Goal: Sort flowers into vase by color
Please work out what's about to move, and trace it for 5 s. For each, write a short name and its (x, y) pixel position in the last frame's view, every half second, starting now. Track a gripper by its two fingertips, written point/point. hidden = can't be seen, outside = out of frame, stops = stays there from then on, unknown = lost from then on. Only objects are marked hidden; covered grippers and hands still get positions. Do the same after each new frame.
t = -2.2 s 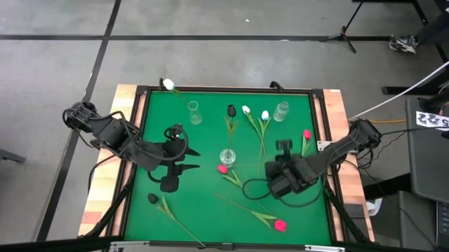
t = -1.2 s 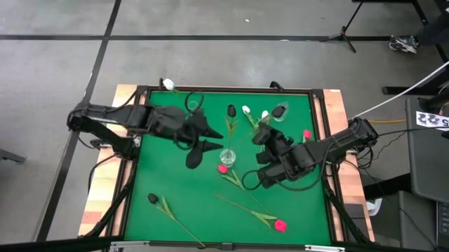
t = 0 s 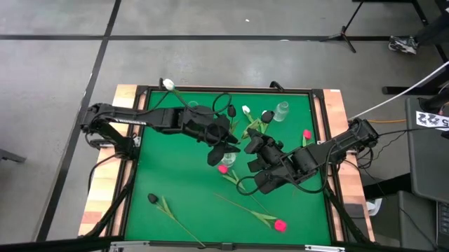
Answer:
black tulip: (252, 130) (251, 130) (250, 130) (247, 128) (240, 126) (230, 123) (221, 125) (222, 129) (225, 131) stops
robot's left gripper: (239, 144)/(239, 151) (239, 143)/(240, 145) (239, 144)/(239, 144) (239, 142)/(239, 142) (240, 126)/(240, 126) (232, 114)/(232, 115) (219, 132)/(219, 132) (223, 132)/(224, 132) (227, 138)/(227, 138) (223, 136)/(223, 136) (228, 139)/(228, 140)
robot's right gripper: (250, 129)/(249, 129) (249, 131)/(248, 131) (248, 131)/(247, 131) (245, 134)/(243, 131) (246, 138)/(246, 130) (256, 149)/(265, 138) (264, 156)/(273, 146) stops

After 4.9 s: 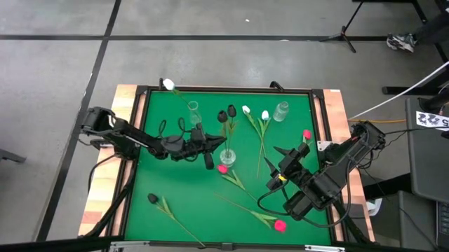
black tulip: (170, 216) (170, 216) (170, 216) (170, 216) (170, 216) (170, 216) (170, 216) (171, 215) (172, 209) (175, 195) (183, 182)
robot's left gripper: (227, 138)/(227, 138) (231, 144)/(231, 145) (229, 145)/(231, 153) (207, 145)/(208, 156) (181, 186)/(176, 198) (174, 208)/(167, 219) (173, 209)/(167, 219) (171, 212)/(168, 215) (170, 211)/(170, 211) (174, 198)/(174, 198) (190, 178)/(190, 178)
robot's right gripper: (265, 157)/(274, 148) (265, 158)/(274, 148) (265, 158)/(274, 148) (265, 158)/(274, 148) (265, 158)/(274, 148) (264, 159)/(273, 149) (264, 159)/(273, 149) (264, 159)/(273, 150) (262, 161)/(271, 152) (236, 183)/(239, 171) (218, 176)/(218, 165)

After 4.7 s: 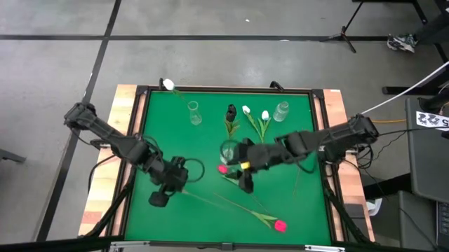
black tulip: (177, 189) (187, 177) (193, 170) (195, 170) (196, 170) (197, 169) (196, 163) (192, 135) (194, 120) (195, 114) (196, 115)
robot's left gripper: (181, 190)/(181, 190) (193, 172)/(193, 172) (199, 171)/(199, 172) (202, 172)/(201, 173) (202, 172)/(202, 172) (206, 171)/(206, 173) (204, 151)/(201, 163) (136, 111)/(126, 127) (183, 121)/(181, 136) (206, 118)/(205, 132) (211, 118)/(209, 131)
robot's right gripper: (226, 177)/(227, 165) (218, 181)/(218, 170) (221, 180)/(222, 168) (220, 180)/(221, 170) (222, 176)/(222, 174) (224, 177)/(224, 176) (221, 171)/(221, 171) (206, 146)/(206, 146) (208, 128)/(208, 128) stops

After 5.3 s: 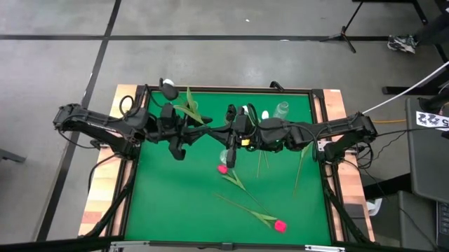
black tulip: (196, 116) (198, 117) (207, 123) (218, 130) (226, 137) (225, 138) (227, 138) (218, 140) (215, 141) stops
robot's left gripper: (212, 120)/(210, 128) (212, 123)/(212, 123) (204, 119)/(204, 119) (223, 133)/(223, 133) (232, 141)/(232, 141) (228, 144)/(228, 144) (229, 143)/(231, 148) (220, 139)/(223, 149) (215, 136)/(219, 146) (212, 142)/(214, 152) (199, 150)/(201, 162)
robot's right gripper: (207, 131)/(207, 130) (208, 139)/(209, 135) (247, 122)/(252, 110) (266, 115)/(271, 105) (266, 116)/(271, 106) (266, 116)/(271, 106) (266, 120)/(270, 110) (276, 120)/(282, 113) (284, 146)/(292, 146) (284, 161)/(292, 161) (291, 163)/(300, 163)

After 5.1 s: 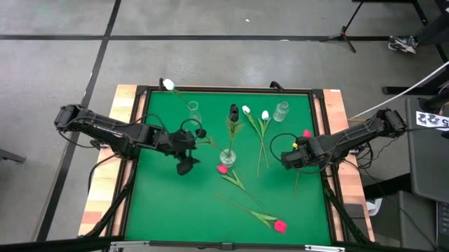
pink tulip: (303, 155) (303, 155) (303, 155) (298, 154) (283, 141) (278, 118) (274, 93) (270, 70) (269, 55) (270, 45) (268, 40)
robot's left gripper: (196, 149)/(199, 162) (192, 151)/(196, 163) (190, 151)/(194, 162) (189, 151)/(194, 162) (189, 141)/(194, 151) (191, 126)/(190, 133) (199, 82)/(199, 89) (251, 71)/(250, 76) (269, 67)/(269, 73) (263, 54)/(266, 59) (268, 57)/(267, 61)
robot's right gripper: (295, 163)/(305, 163) (297, 165)/(307, 167) (297, 167)/(303, 168) (297, 166)/(297, 166) (280, 153)/(281, 153) (268, 134)/(268, 134) (272, 103)/(272, 103) (270, 93)/(270, 93) (270, 78)/(270, 78) (273, 67)/(273, 67) (269, 61)/(269, 61)

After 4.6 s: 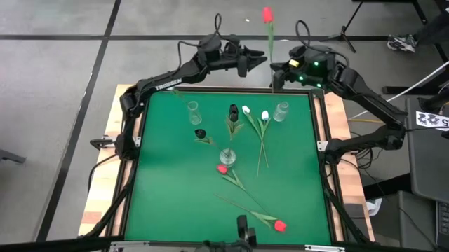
pink tulip: (270, 43) (268, 39) (267, 39) (267, 40) (269, 43) (272, 44) (269, 48) (269, 58) (274, 69) stops
robot's left gripper: (264, 54)/(266, 59) (268, 56)/(267, 61) (274, 51)/(274, 55) (278, 57)/(277, 61) (279, 61)/(280, 63) (280, 59)/(280, 59) (281, 60)/(281, 60) (282, 68)/(282, 68) (287, 73)/(287, 73) (290, 71)/(290, 71) (290, 67)/(290, 67)
robot's right gripper: (271, 66)/(271, 66) (268, 60)/(268, 60) (266, 60)/(266, 60) (267, 60)/(267, 60) (270, 62)/(270, 62) (269, 64)/(271, 63) (274, 77)/(280, 74) (313, 63)/(322, 61) (319, 68)/(328, 65) (318, 72)/(327, 70) (318, 72)/(327, 70)

